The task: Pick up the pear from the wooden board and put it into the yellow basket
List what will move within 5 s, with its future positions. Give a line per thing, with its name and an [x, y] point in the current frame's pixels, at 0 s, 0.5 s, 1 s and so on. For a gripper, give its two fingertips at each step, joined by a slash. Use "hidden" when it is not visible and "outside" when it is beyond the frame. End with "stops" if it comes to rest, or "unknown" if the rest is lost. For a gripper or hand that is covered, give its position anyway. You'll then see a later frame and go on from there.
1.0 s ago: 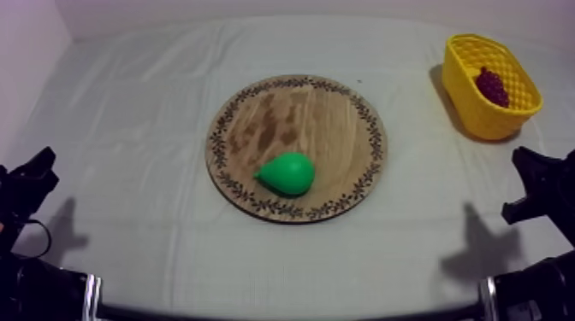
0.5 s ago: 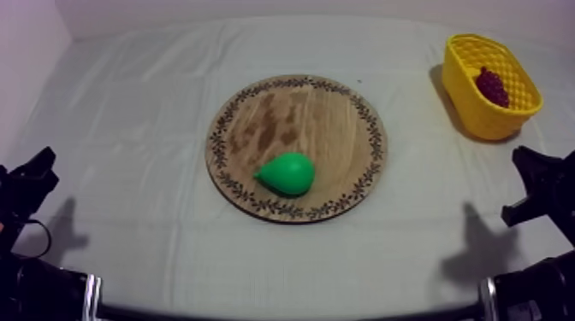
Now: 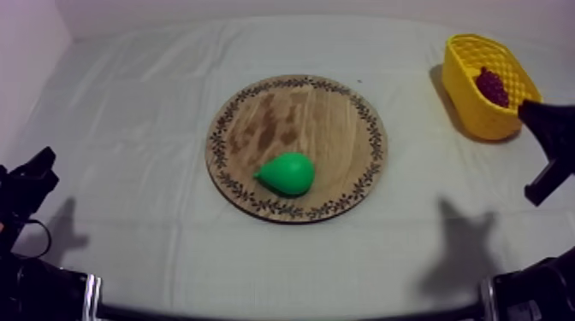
robot's right gripper: [525, 108]/[526, 107] [484, 20]/[485, 19] [369, 17]/[370, 16] [299, 91]/[299, 90] [290, 124]/[290, 122] [286, 148]/[303, 84] [290, 160]/[307, 98] [295, 185]/[309, 128] [297, 193]/[309, 141] [292, 175]/[300, 141] [331, 44]/[350, 16]

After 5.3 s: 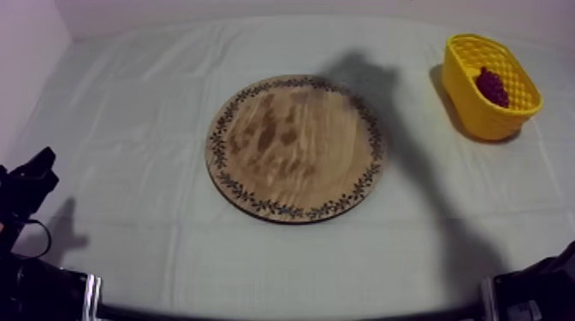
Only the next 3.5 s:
robot's right gripper: outside [499, 17]/[529, 15] [492, 78]/[521, 73] [477, 75]/[522, 67] [507, 79]/[548, 74] [511, 120]/[548, 108] [528, 142]/[531, 141] [530, 148]/[531, 148]

